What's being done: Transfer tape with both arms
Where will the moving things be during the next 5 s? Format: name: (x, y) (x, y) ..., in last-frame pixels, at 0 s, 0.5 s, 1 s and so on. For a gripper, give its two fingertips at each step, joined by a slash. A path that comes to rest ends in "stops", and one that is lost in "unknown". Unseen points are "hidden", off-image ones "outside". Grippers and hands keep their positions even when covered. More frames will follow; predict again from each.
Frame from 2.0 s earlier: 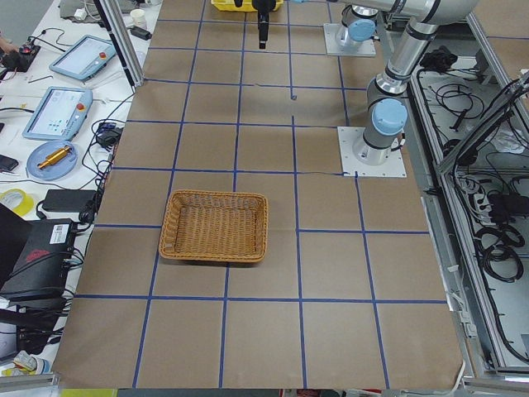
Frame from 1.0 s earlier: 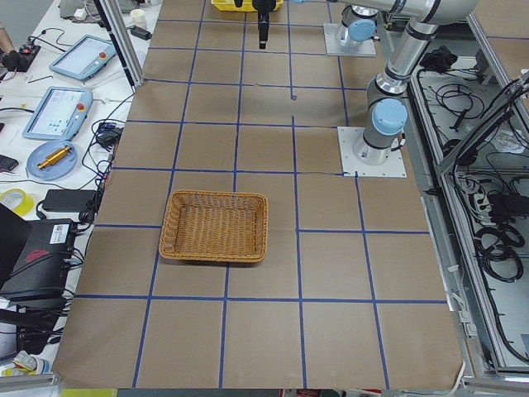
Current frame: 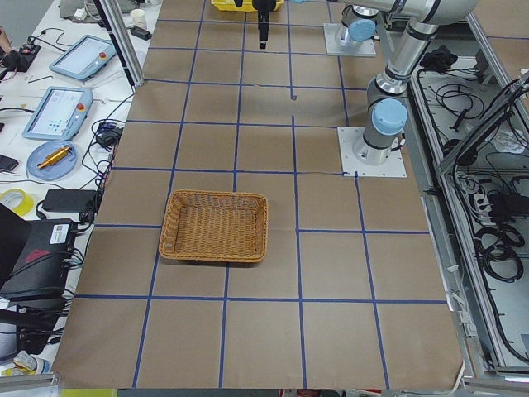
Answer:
yellow tape roll: hidden hidden hidden hidden hidden hidden hidden hidden hidden (241, 5) (247, 27)
robot's right gripper: outside outside outside outside outside (243, 1)/outside (244, 6)/outside (246, 2)/(247, 0) outside (236, 1)/outside (238, 41)/(241, 39)

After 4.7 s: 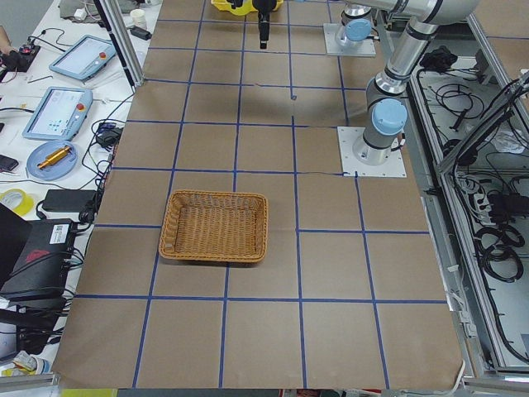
yellow tape roll: (241, 5) (250, 37) (259, 69) (263, 81) (263, 82) (263, 82) (263, 82) (263, 82) (261, 81) (254, 82) (240, 94)
robot's left gripper: (264, 50)/(262, 34) (264, 51)/(263, 36) (265, 53)/(263, 37) (263, 61)/(260, 45) (269, 71)/(261, 56) (277, 87)/(265, 74) (274, 87)/(259, 76) (270, 87)/(257, 77) (271, 88)/(261, 80) (259, 85)/(256, 82) (239, 94)/(238, 90)
robot's right gripper: (235, 12)/(237, 10) (241, 54)/(244, 52) (254, 81)/(256, 78) (258, 88)/(260, 86) (251, 87)/(262, 78) (239, 65)/(248, 55) (240, 30)/(246, 20) (245, 18)/(248, 7) (245, 8)/outside outside outside

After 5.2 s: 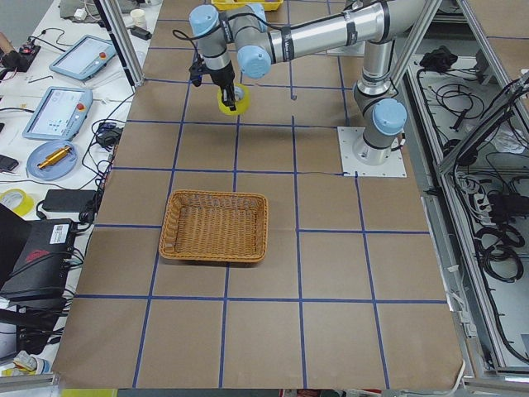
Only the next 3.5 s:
yellow tape roll: (233, 99) (225, 171) (220, 224) (217, 227) stops
robot's left gripper: (233, 120)/(233, 116) (216, 195)/(219, 190) (211, 237)/(214, 232) (211, 216)/(221, 202) (231, 136)/(236, 118) (259, 66)/(256, 52) (261, 52)/(259, 39) (246, 48)/(248, 35)

